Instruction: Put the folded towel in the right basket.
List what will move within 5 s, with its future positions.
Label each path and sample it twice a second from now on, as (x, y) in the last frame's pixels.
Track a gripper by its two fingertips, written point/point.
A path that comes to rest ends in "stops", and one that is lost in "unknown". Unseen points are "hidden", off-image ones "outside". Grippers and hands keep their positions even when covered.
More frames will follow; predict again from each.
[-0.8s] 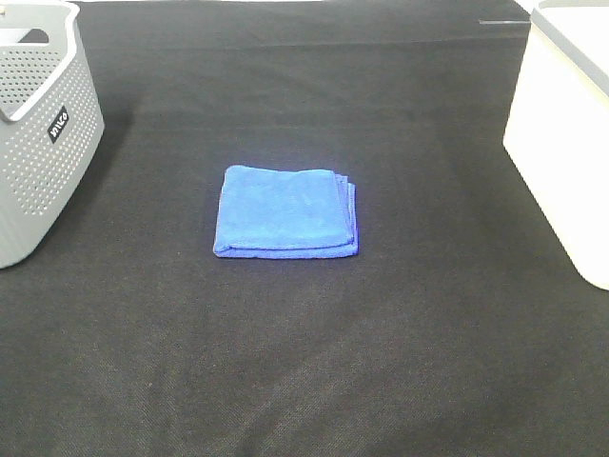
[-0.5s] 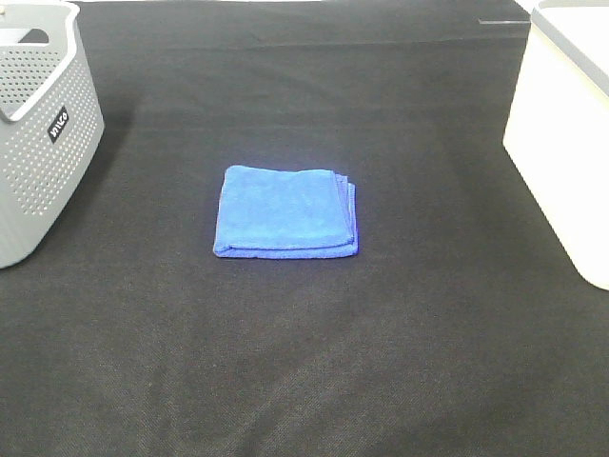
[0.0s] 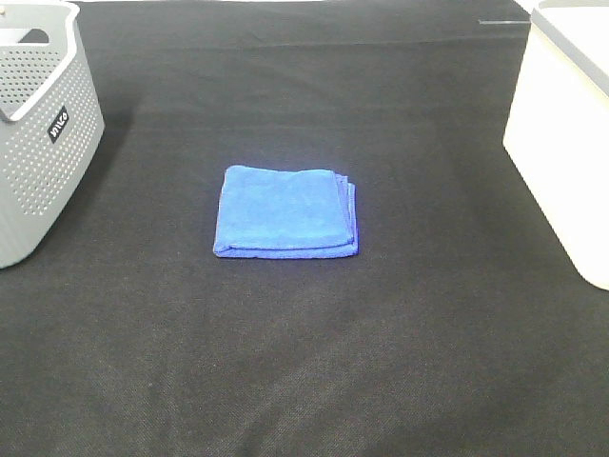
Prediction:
black robot gripper: outside outside outside outside outside outside outside (442, 75)/(529, 108) (381, 131)/(449, 165) (338, 172)/(395, 206) (297, 179)/(355, 213)

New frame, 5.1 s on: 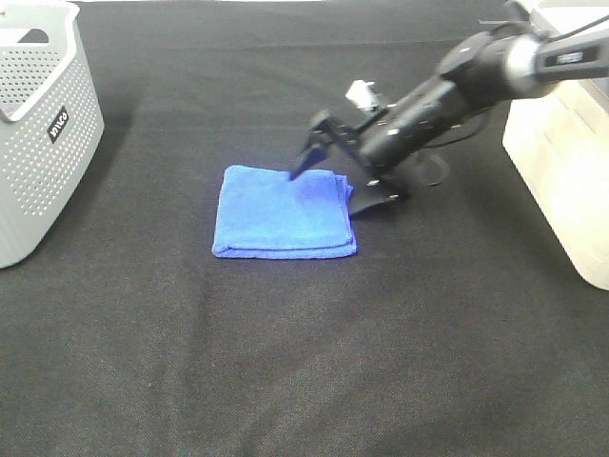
folded blue towel: (285, 212) (268, 213) (313, 76) (409, 3) hidden hidden hidden hidden hidden hidden hidden
black robot gripper: (290, 178)/(349, 213) (272, 216)/(285, 221) (305, 49)/(314, 55) outside outside outside outside outside outside outside outside

